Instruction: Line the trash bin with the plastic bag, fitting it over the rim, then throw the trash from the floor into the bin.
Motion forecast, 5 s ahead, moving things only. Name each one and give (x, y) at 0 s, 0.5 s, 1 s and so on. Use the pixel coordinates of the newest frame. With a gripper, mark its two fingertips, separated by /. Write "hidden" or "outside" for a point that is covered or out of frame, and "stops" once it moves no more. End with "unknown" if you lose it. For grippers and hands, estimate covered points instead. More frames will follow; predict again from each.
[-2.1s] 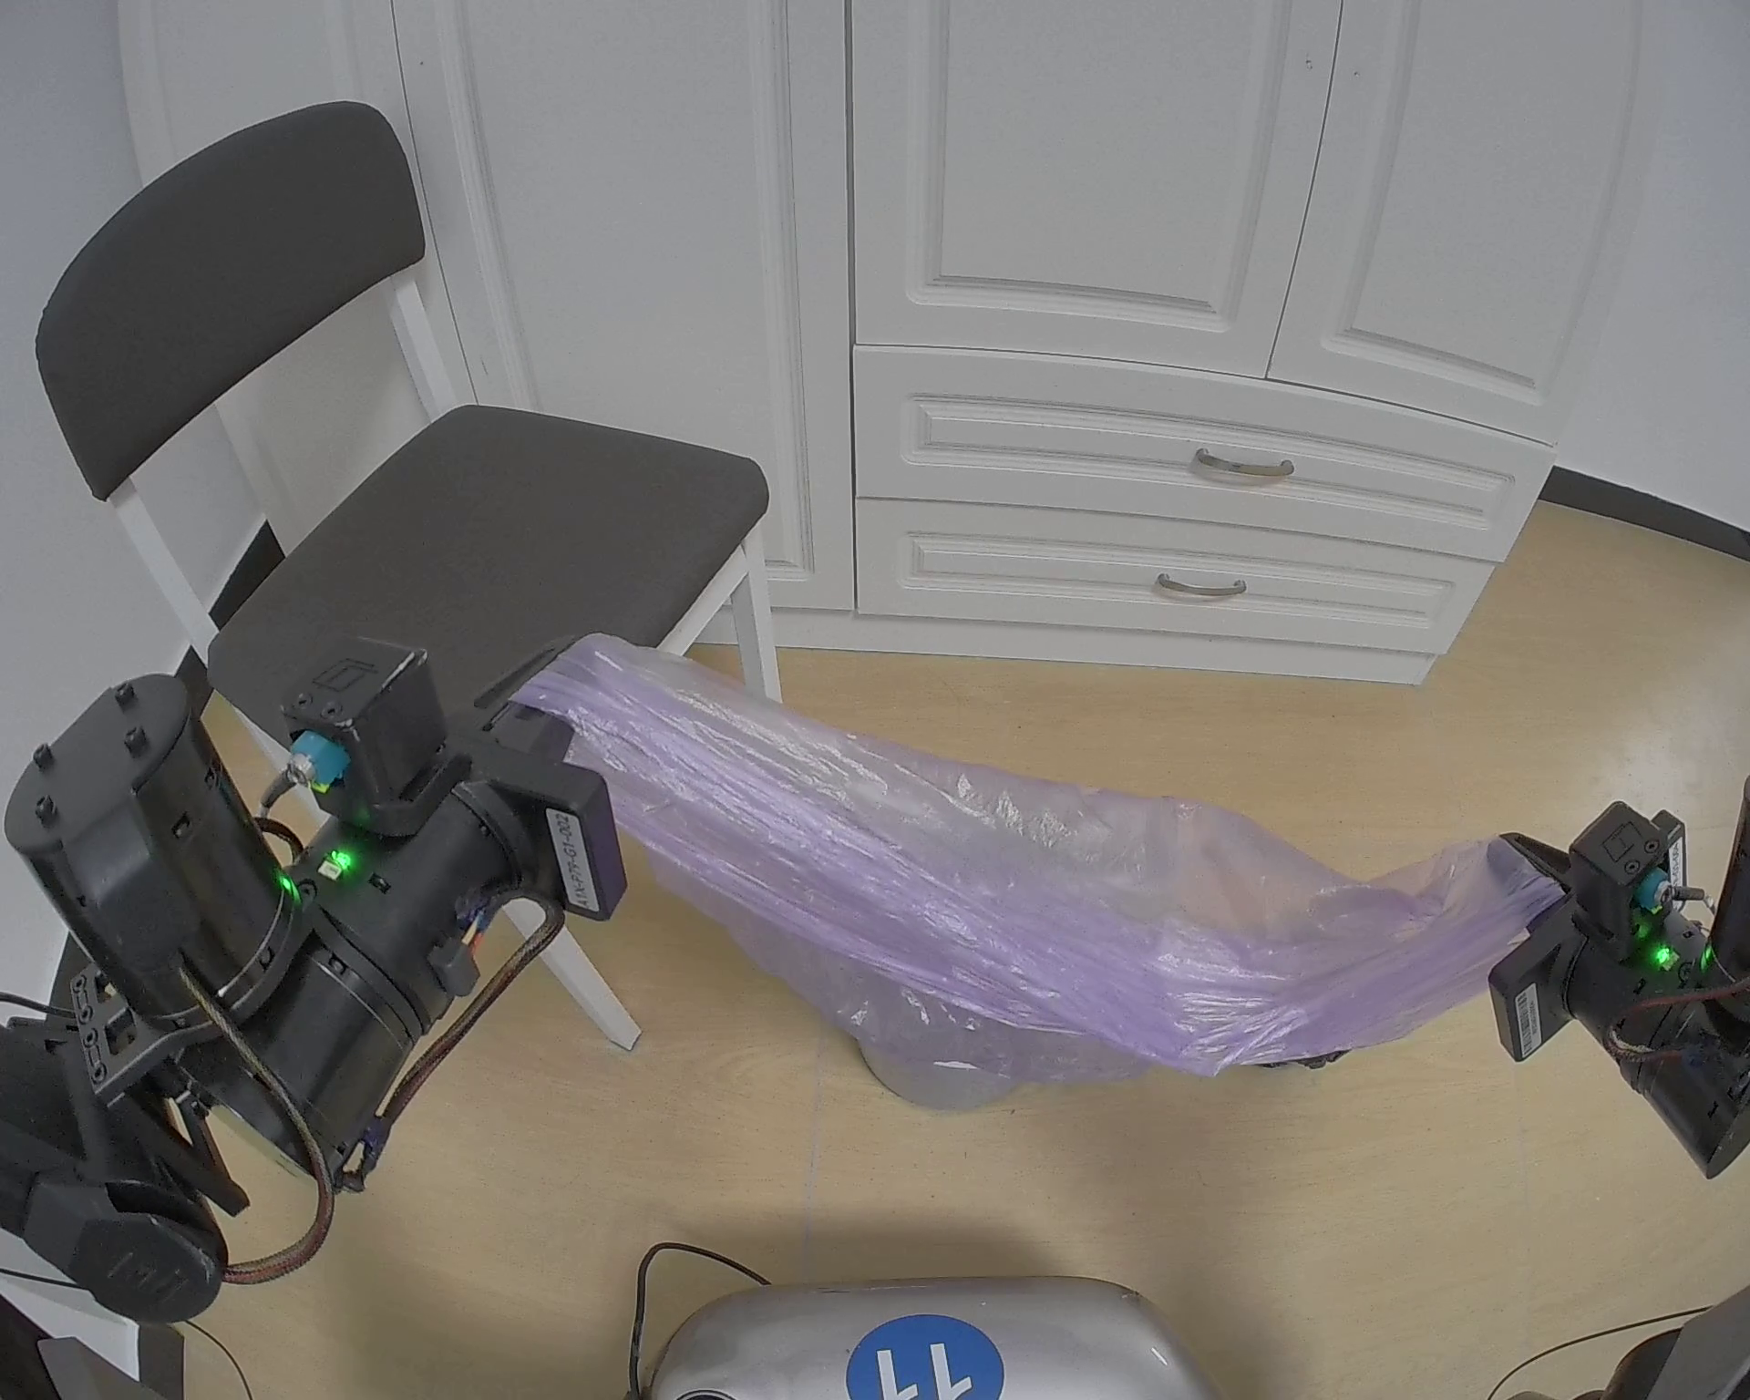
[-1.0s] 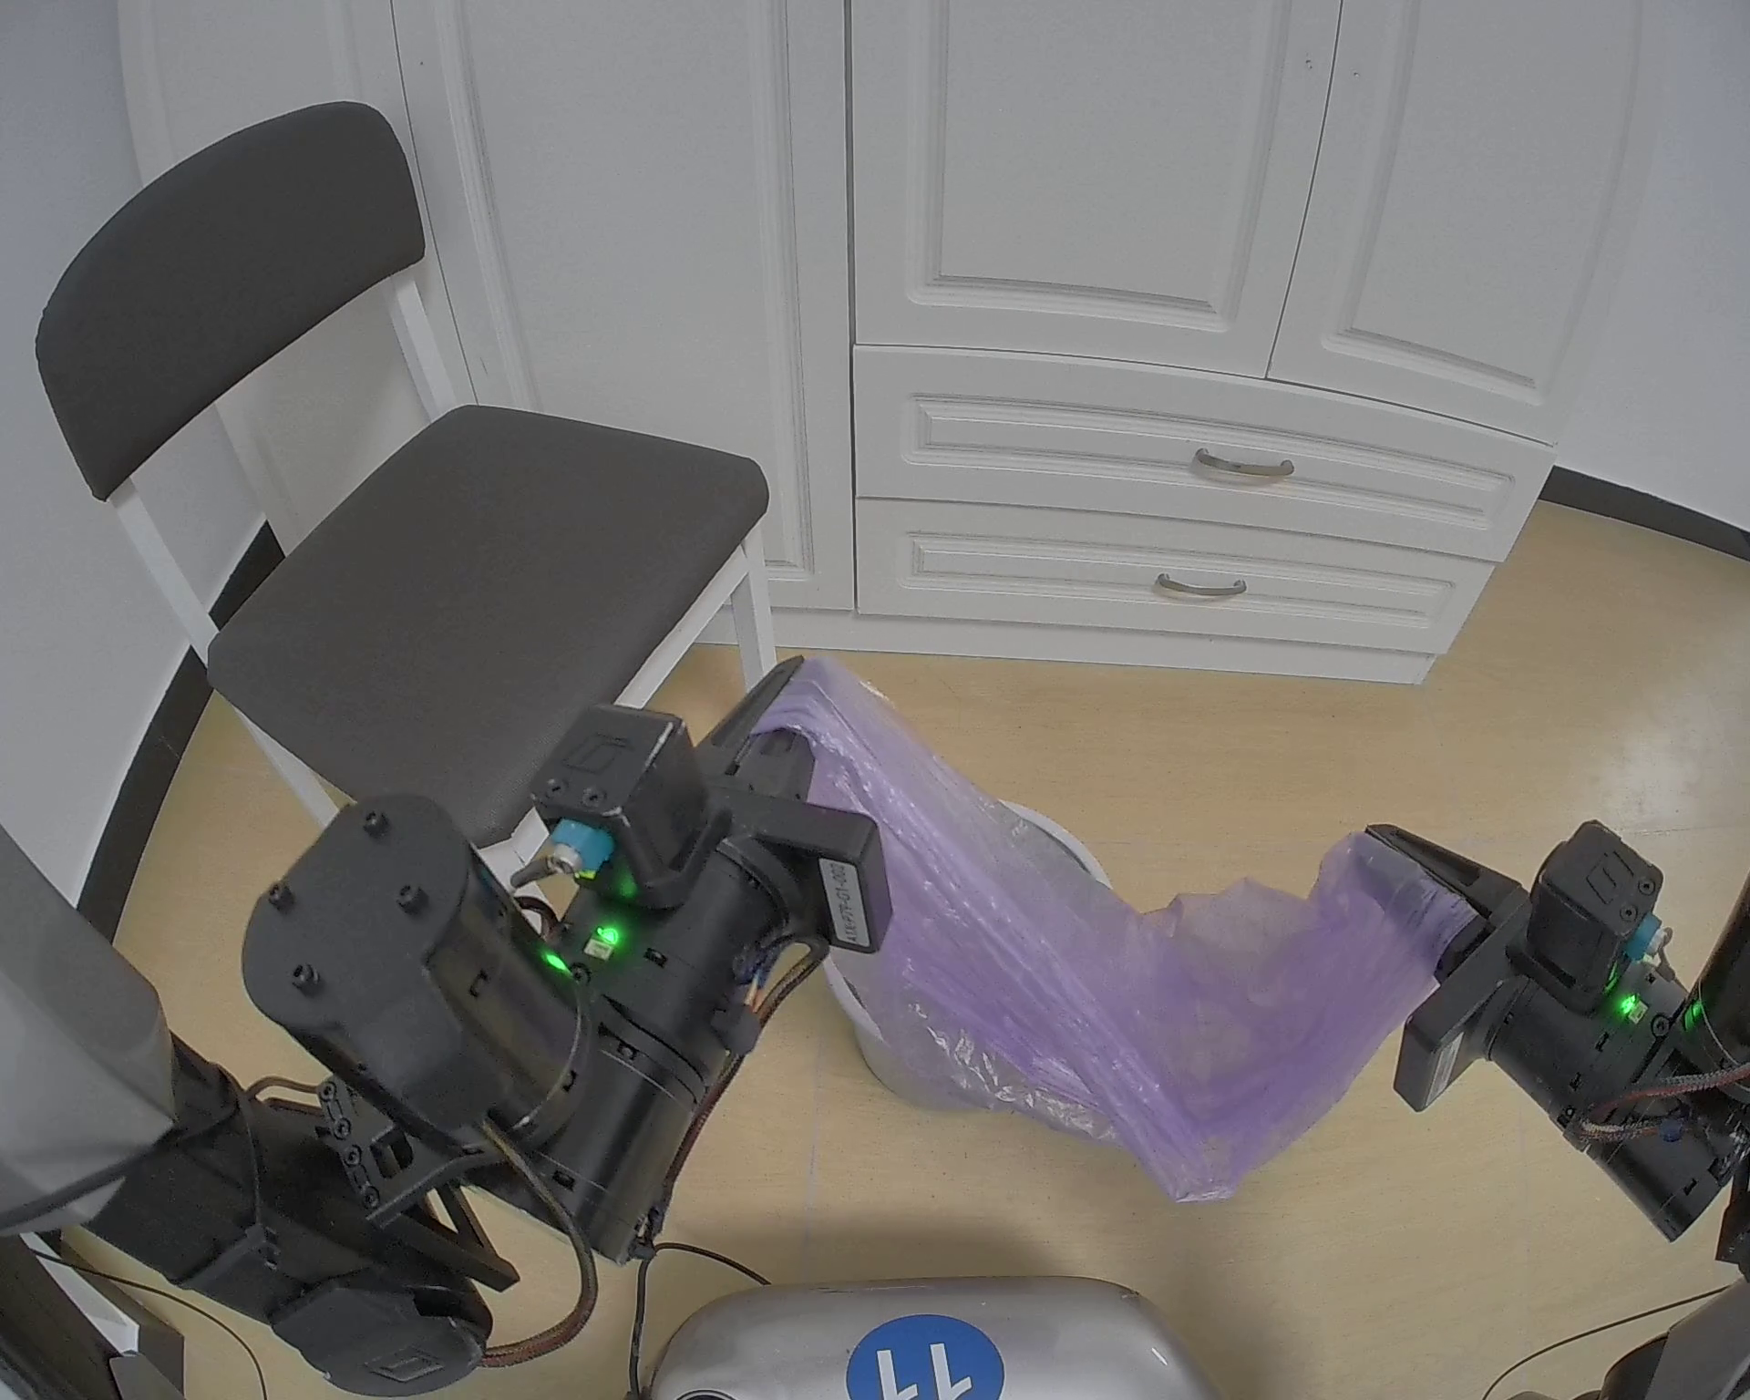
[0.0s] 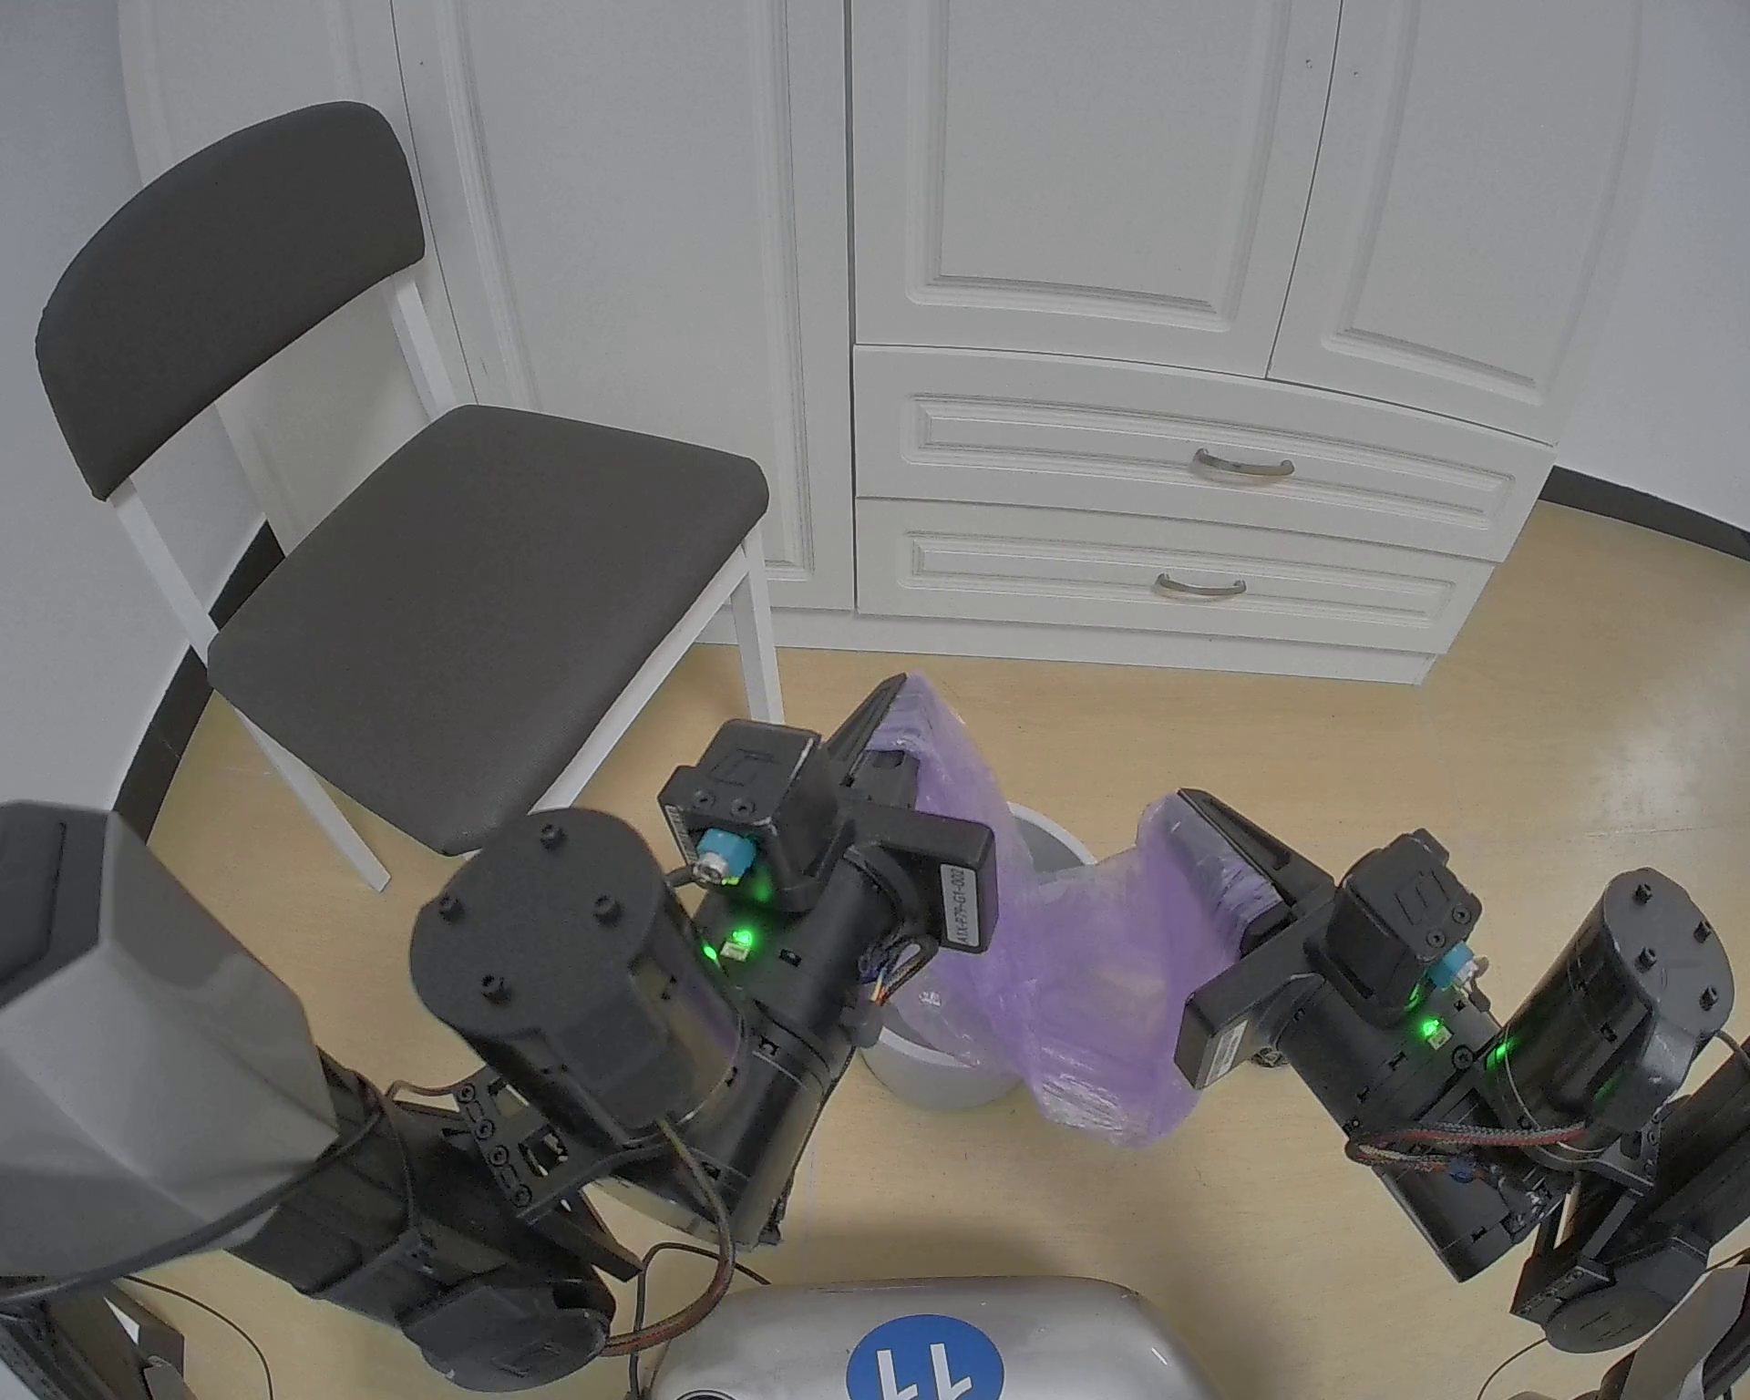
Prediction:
purple plastic bag: (1055, 943) (1027, 882) (998, 820) (946, 889) (979, 898) (994, 912) (987, 916) (987, 916) (990, 922) (993, 929) (994, 938)
robot's left gripper: (898, 689)/(911, 691) (895, 663)/(908, 665) (846, 558)/(857, 557) (826, 589)/(837, 589) (855, 632)/(865, 632) (897, 678)/(907, 677) (898, 673)/(908, 673) (939, 714)/(949, 714) (971, 744)/(980, 744) (918, 735)/(927, 734) (895, 773)/(903, 773)
robot's right gripper: (1175, 809)/(1185, 803) (1139, 752)/(1149, 748) (1137, 673)/(1147, 671) (1081, 800)/(1090, 799) (1097, 740)/(1105, 742) (1074, 774)/(1082, 775) (1051, 771)/(1059, 773) (1042, 808)/(1049, 810) (1088, 795)/(1095, 797) (1119, 789)/(1126, 790) (1123, 813)/(1129, 814)

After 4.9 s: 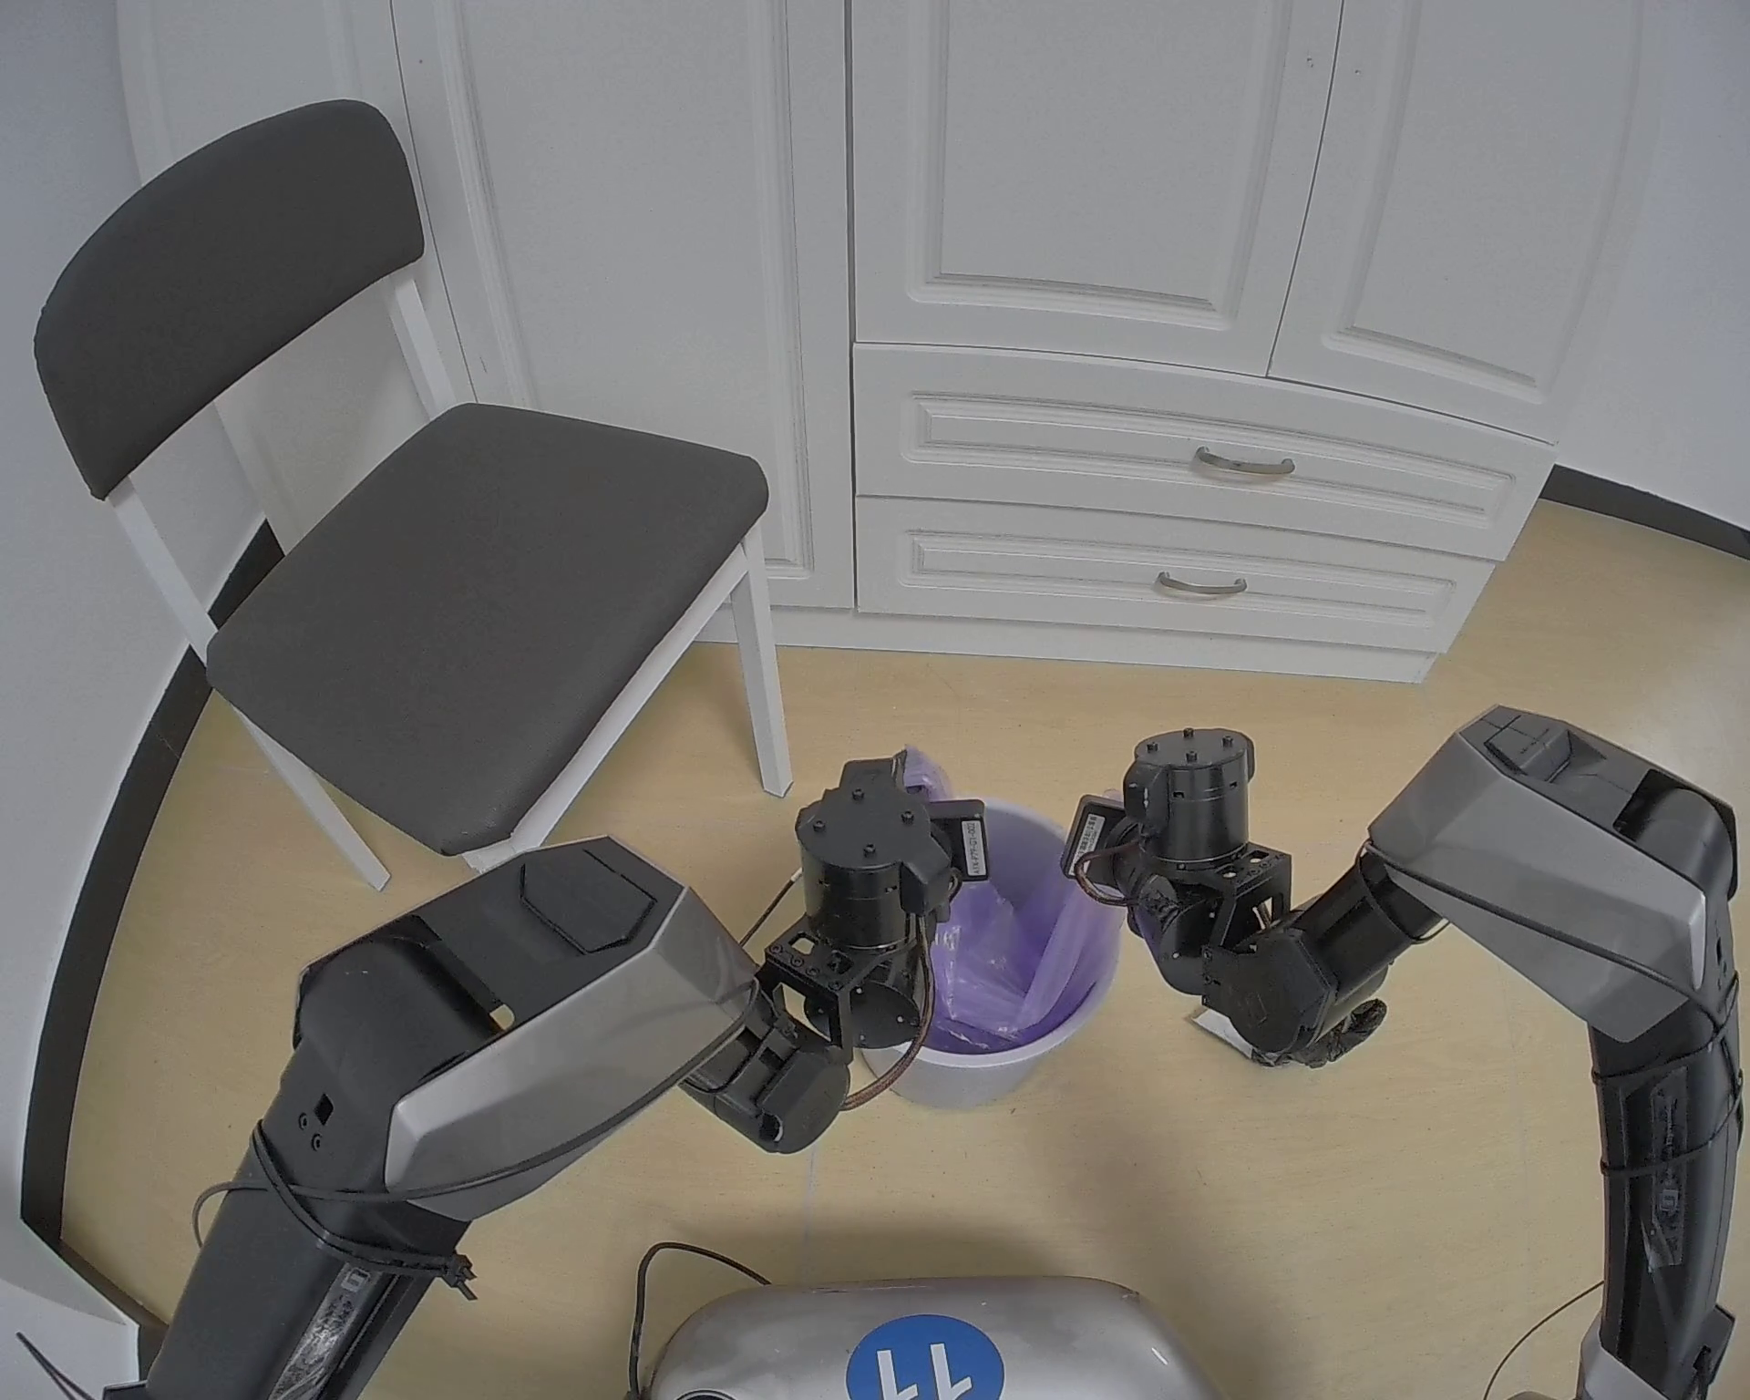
purple plastic bag: (995, 935) (990, 952) (984, 968) (984, 953) (985, 936) (991, 912) (991, 897) (996, 906) (1007, 927) (1021, 947) (1025, 953)
robot's left gripper: (901, 758)/(909, 757) (866, 829)/(873, 829) (859, 862)/(866, 862) (815, 857)/(822, 857) (776, 817)/(783, 817) (714, 792)/(721, 793) (699, 799)/(706, 800) (703, 807)/(710, 808) (712, 837)/(719, 838) (707, 882)/(713, 885) (708, 913)/(714, 916)
robot's right gripper: (1123, 806)/(1129, 807) (1118, 839)/(1124, 840) (1109, 873)/(1115, 874) (1149, 840)/(1154, 841) (1198, 832)/(1204, 832) (1252, 834)/(1258, 833) (1273, 861)/(1278, 860) (1285, 889)/(1290, 887) (1315, 925)/(1320, 922) (1343, 952)/(1348, 949) (1348, 975)/(1353, 971)

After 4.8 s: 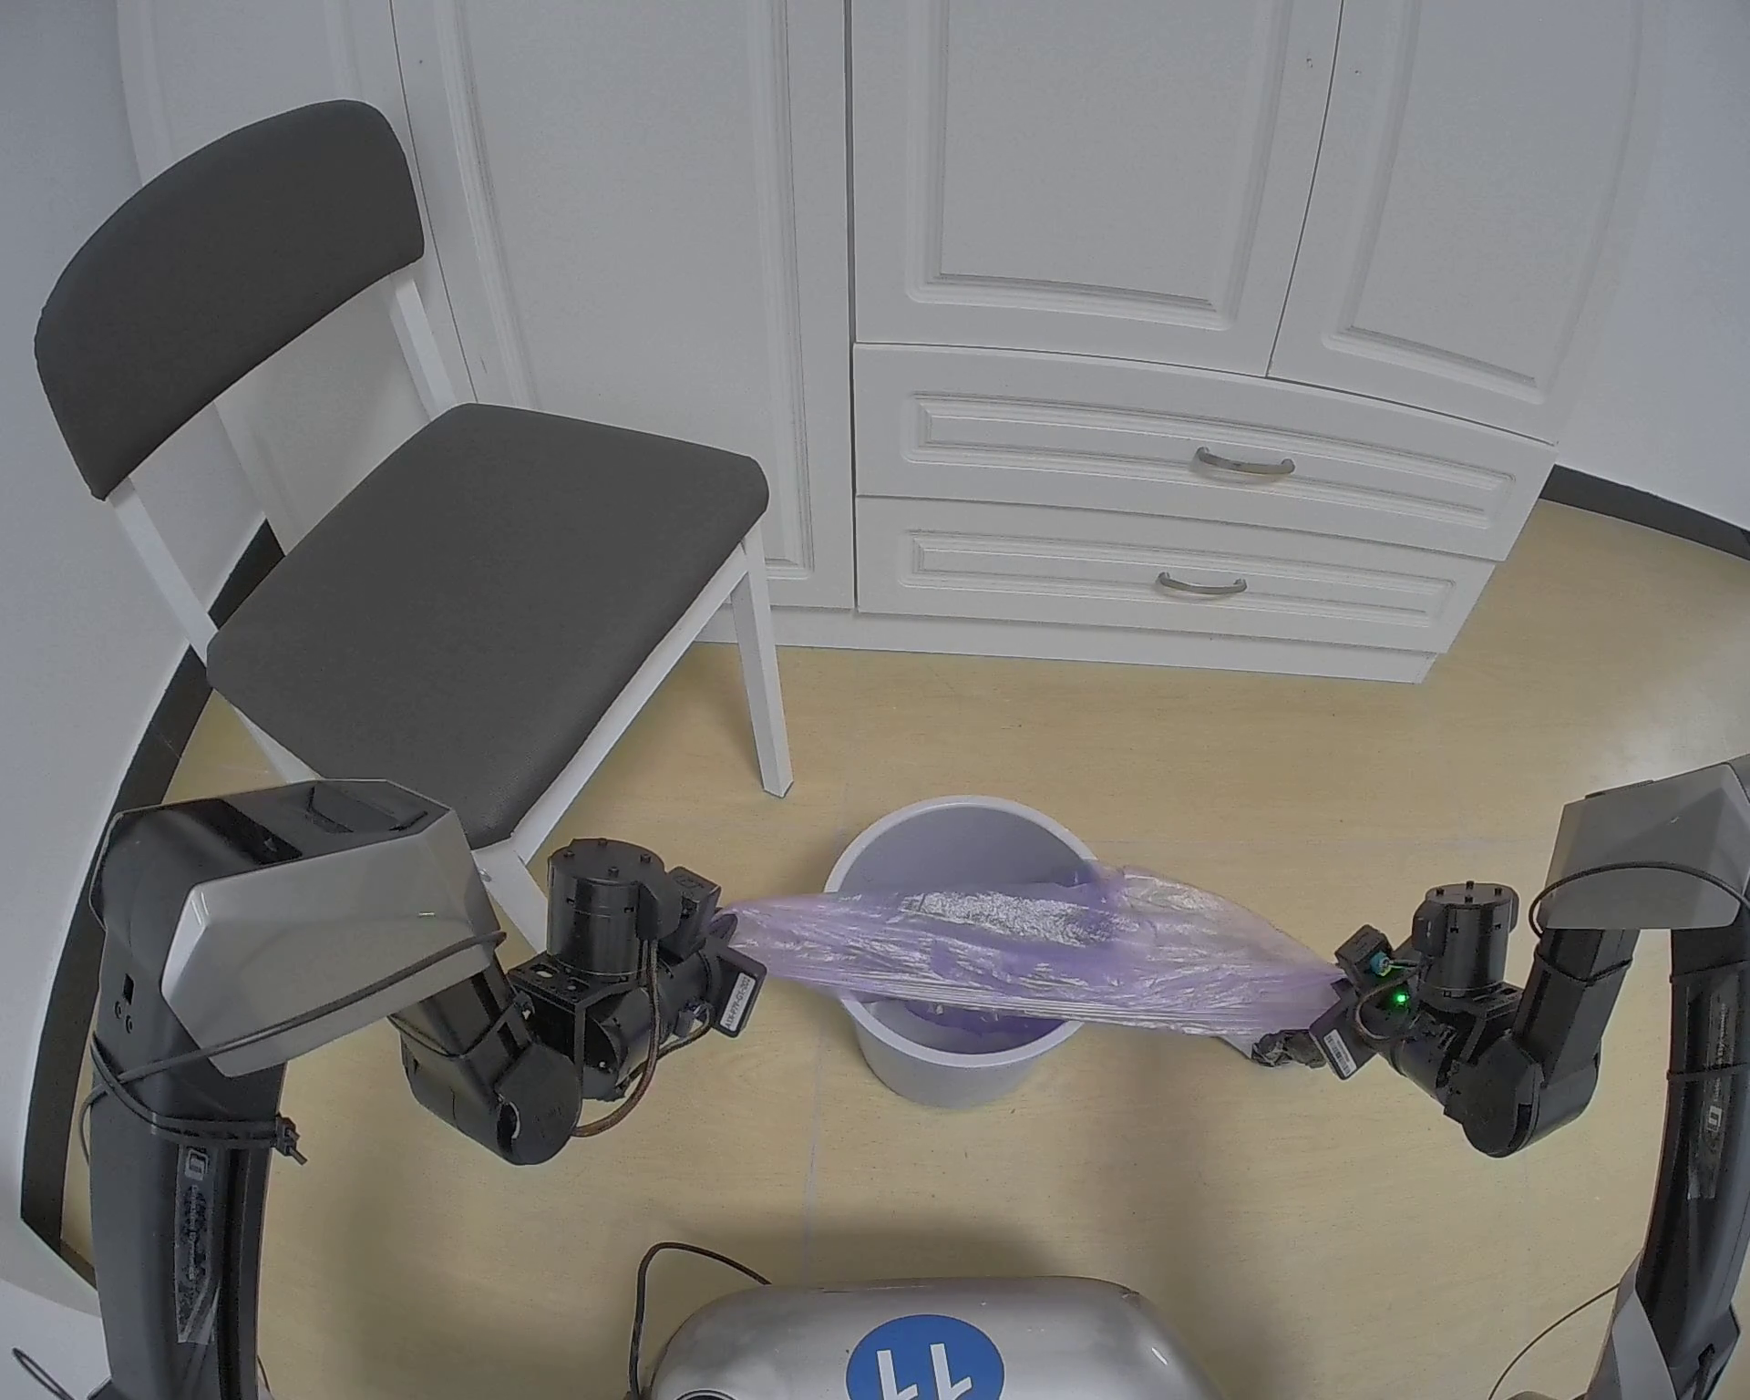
purple plastic bag: (1031, 957) (1017, 946) (1023, 935) (1028, 924) (1020, 933) (1007, 945) (1005, 961) (1009, 977) (1012, 990) stops
robot's left gripper: (716, 913)/(722, 916) (663, 867)/(669, 870) (649, 857)/(656, 860) (685, 831)/(691, 834) (758, 827)/(765, 829) (824, 871)/(831, 873) (729, 881)/(736, 884) (673, 925)/(679, 929) (700, 982)/(705, 987) (698, 1012)/(704, 1017) (691, 985)/(697, 989)
robot's right gripper: (1343, 974)/(1347, 970) (1368, 954)/(1372, 949) (1382, 942)/(1387, 937) (1387, 910)/(1392, 905) (1286, 880)/(1292, 877) (1202, 886)/(1208, 884) (1279, 940)/(1285, 937) (1322, 1003)/(1326, 999) (1317, 1049)/(1321, 1045) (1317, 1092)/(1321, 1087) (1309, 1063)/(1313, 1058)

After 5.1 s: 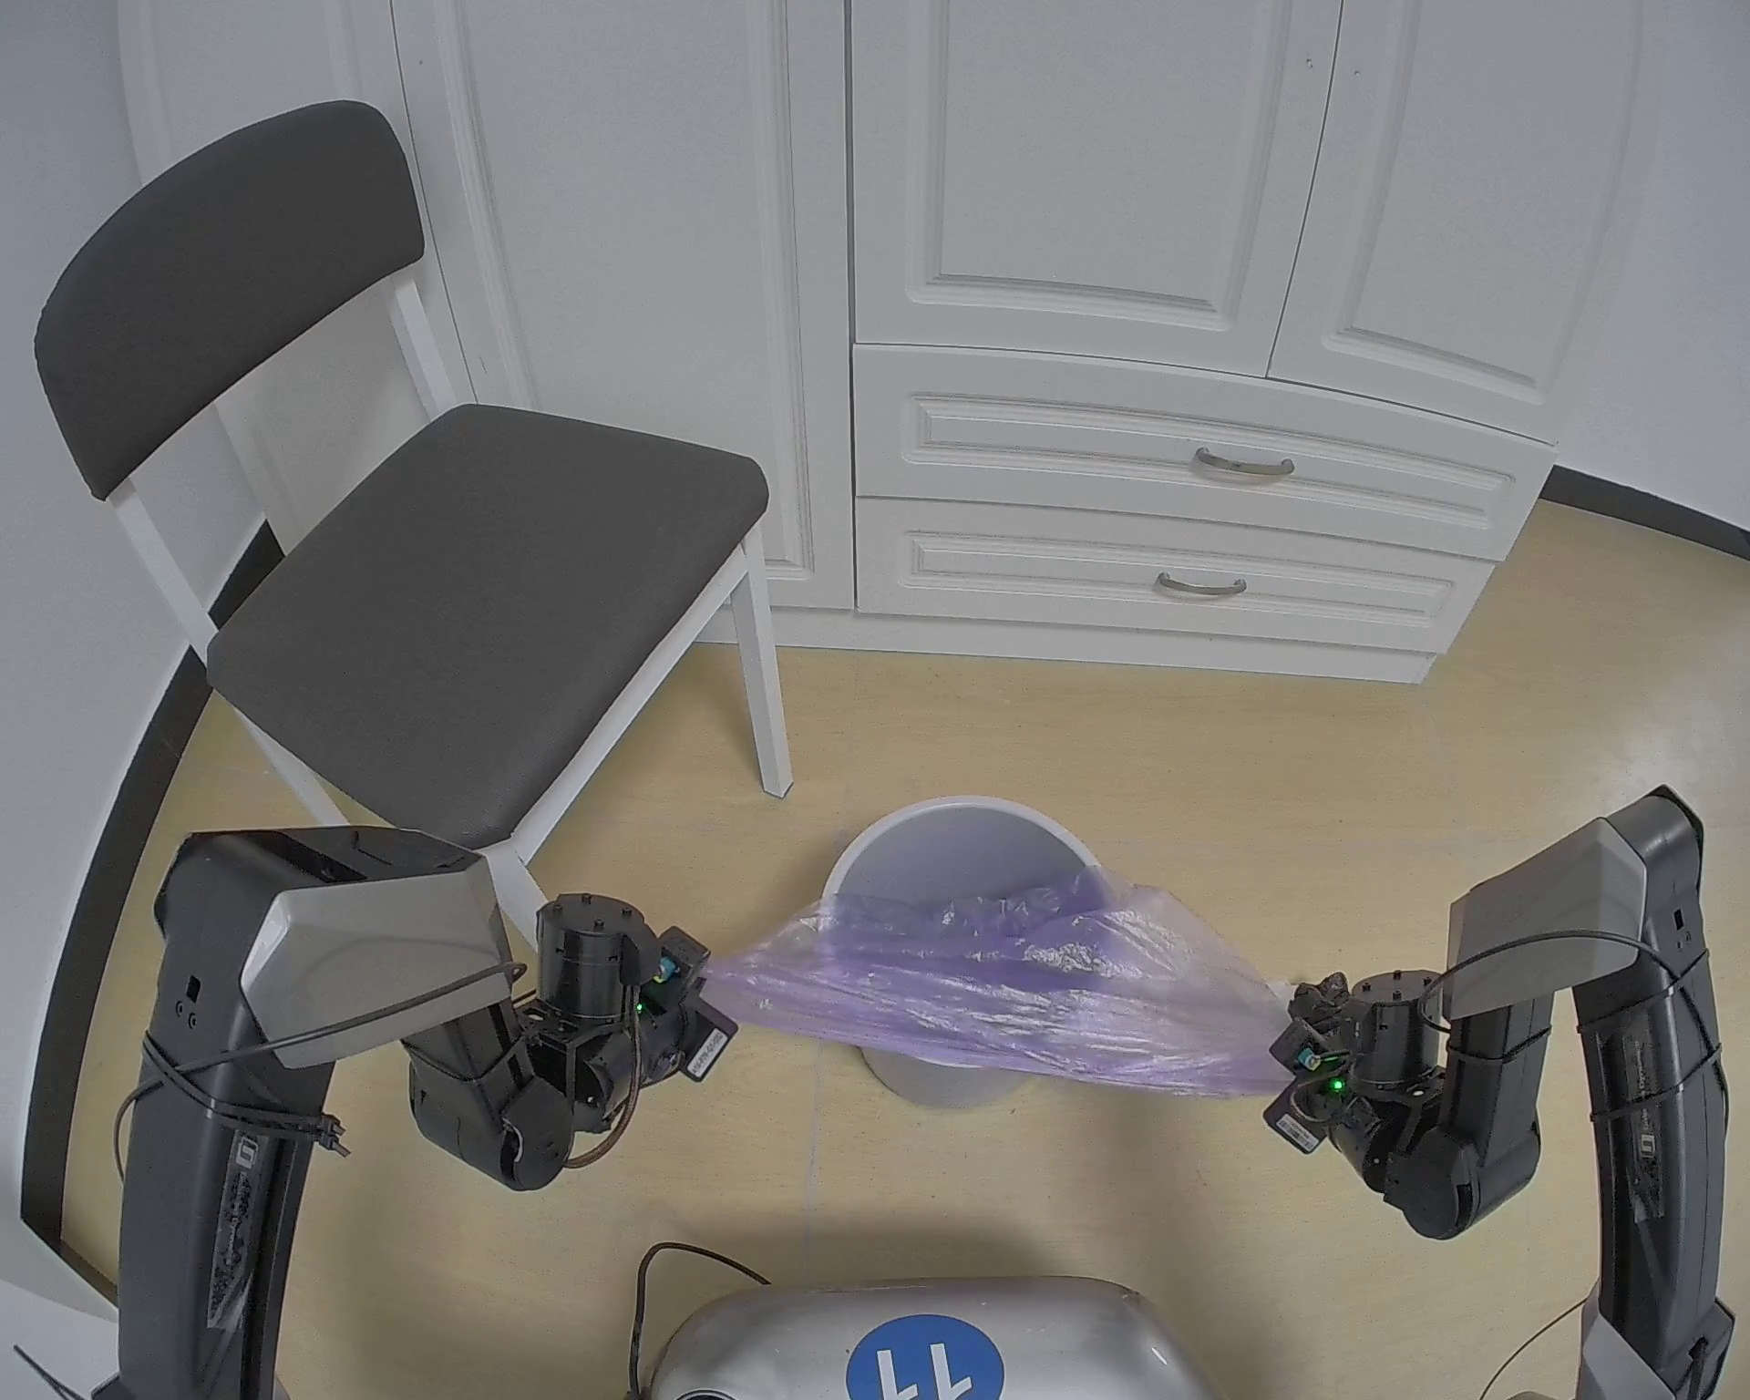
purple plastic bag: (1012, 993) (1008, 995) (1017, 1023) (1017, 1043) (1016, 1028) (1006, 997) (993, 1012) (980, 996) (963, 978) stops
robot's left gripper: (684, 960)/(690, 964) (684, 963)/(689, 968) (691, 1001)/(697, 1006) (694, 1001)/(699, 1007) (683, 980)/(688, 986) (673, 990)/(678, 995) (682, 973)/(687, 978) (705, 864)/(711, 866) (731, 798)/(738, 800) (718, 793)/(759, 803) (678, 786)/(799, 816)
robot's right gripper: (1312, 1049)/(1316, 1044) (1310, 1052)/(1314, 1048) (1320, 1074)/(1324, 1068) (1247, 1134)/(1320, 1029) (1266, 1077)/(1321, 978) (1339, 1003)/(1387, 921) (1324, 948)/(1389, 879) (1144, 973)/(1257, 895) (982, 1088)/(1113, 1003) (907, 1047)/(1044, 993) (914, 1040)/(1048, 991)

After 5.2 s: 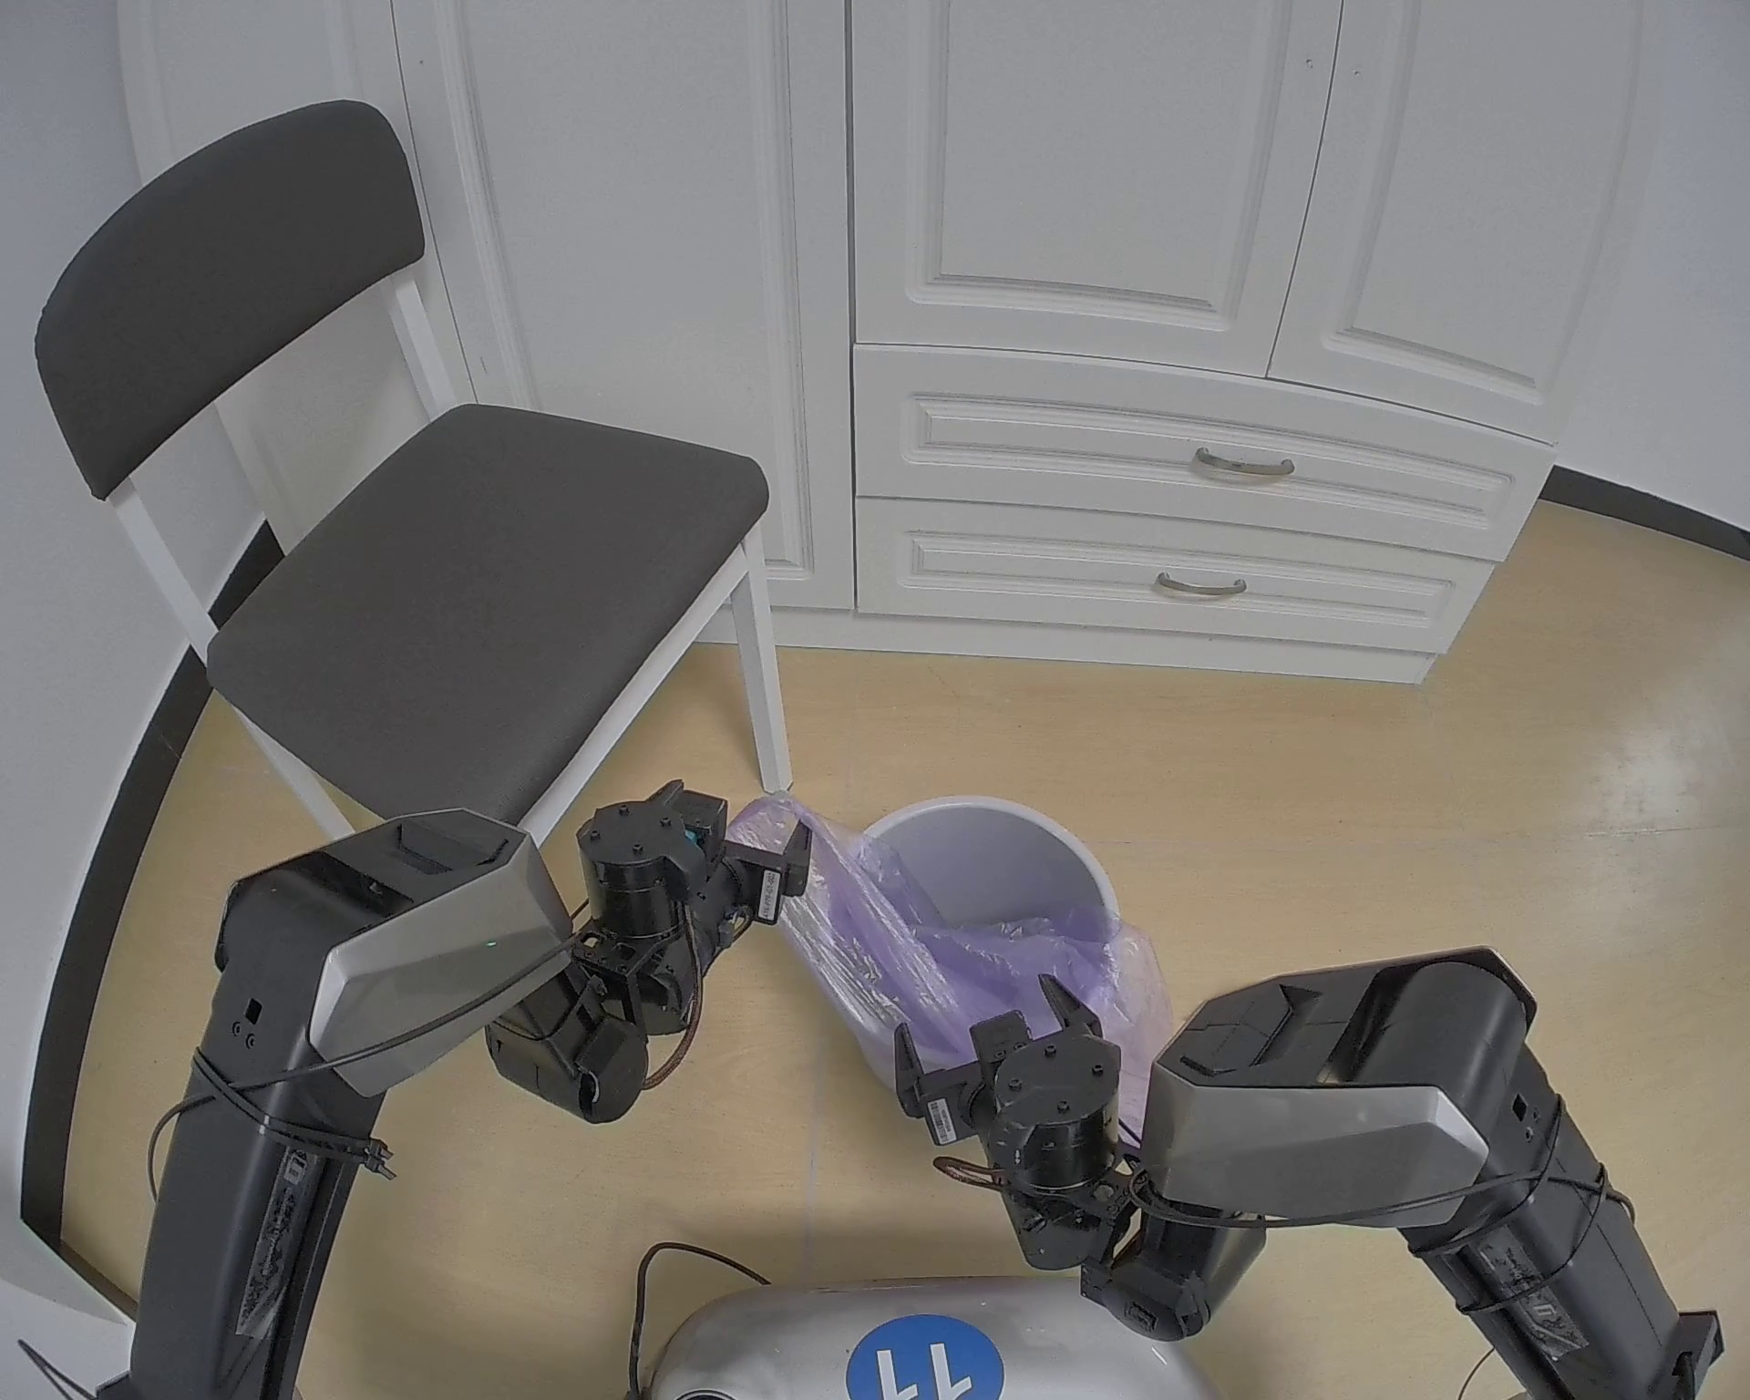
purple plastic bag: (968, 973) (968, 973) (974, 946) (980, 919) (984, 895) (981, 895) (976, 894) (980, 900) (989, 905) stops
robot's left gripper: (678, 786)/(799, 817) (679, 787)/(800, 818) (680, 794)/(800, 826) (688, 807)/(808, 842) (699, 835)/(817, 884) (703, 827)/(822, 886) (740, 866)/(859, 949) (752, 860)/(875, 939) (775, 853)/(901, 913) (743, 810)/(864, 843) (773, 760)/(895, 784)
robot's right gripper: (912, 1027)/(1044, 981) (934, 1009)/(1044, 976) (1024, 934)/(1031, 933) (1058, 744)/(1065, 744) (1084, 659)/(1090, 658) (1060, 671)/(1066, 670) (978, 643)/(1109, 628) (971, 788)/(1096, 744) (1055, 968)/(1176, 920) (1067, 834)/(1188, 843) (1077, 824)/(1194, 838)

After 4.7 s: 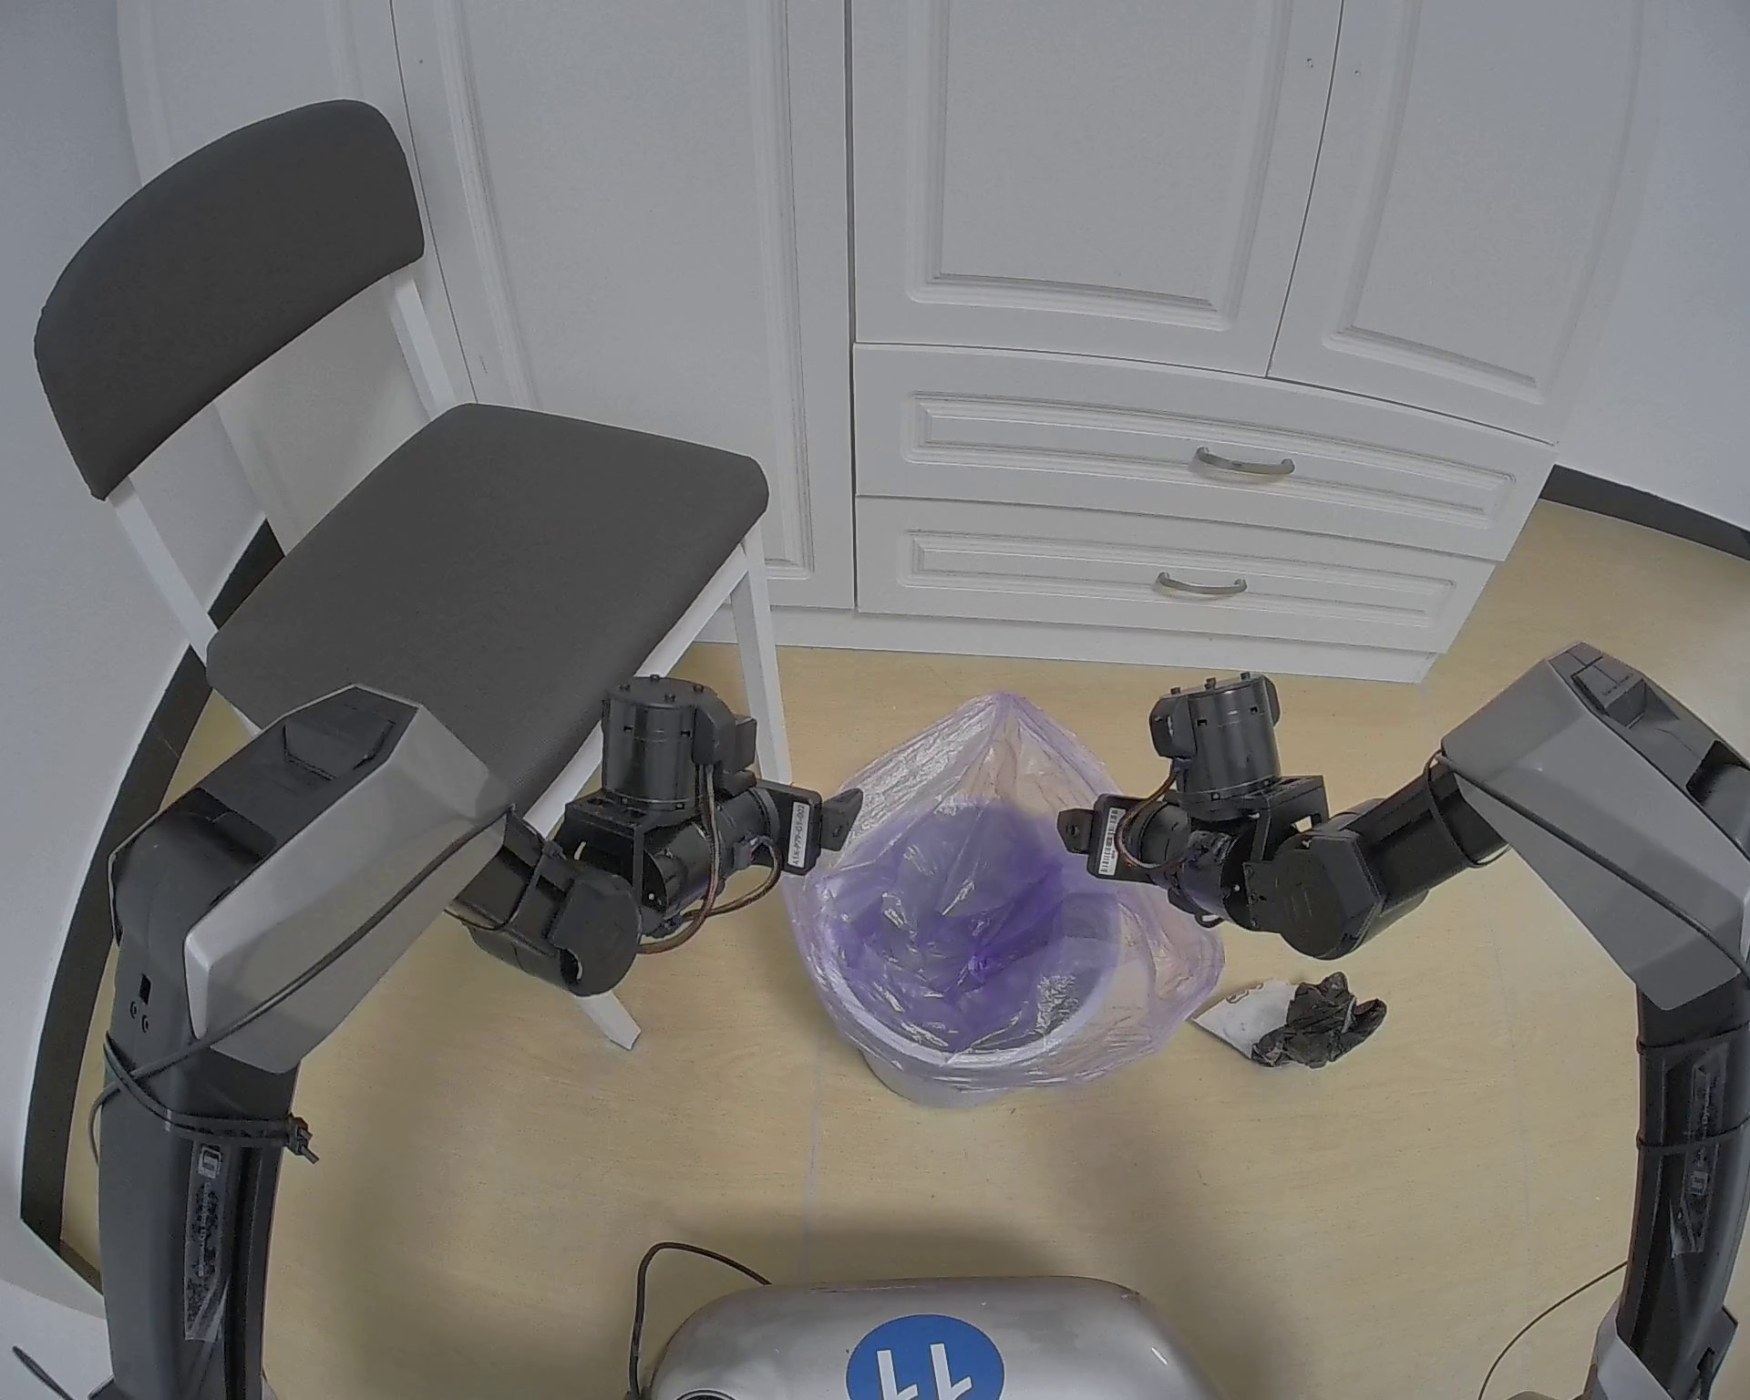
purple plastic bag: (993, 905) (993, 905) (994, 905) (995, 905) (998, 911) (990, 897) (982, 905) (979, 935) (976, 941) stops
robot's left gripper: (730, 766)/(850, 793) (762, 748)/(884, 770) (764, 735)/(883, 754) (765, 801)/(881, 830) (737, 799)/(848, 833) (701, 768)/(810, 795) (688, 769)/(793, 796) (681, 804)/(784, 832) (671, 822)/(771, 853) (666, 797)/(770, 830) (676, 808)/(778, 861)
robot's right gripper: (1070, 821)/(1189, 833) (1079, 827)/(1194, 841) (1092, 820)/(1206, 836) (1120, 840)/(1233, 845) (1147, 868)/(1257, 866) (1141, 800)/(1243, 827) (1117, 787)/(1213, 824) (1126, 813)/(1221, 848) (1140, 813)/(1231, 849) (1162, 773)/(1257, 812) (1161, 868)/(1260, 887)

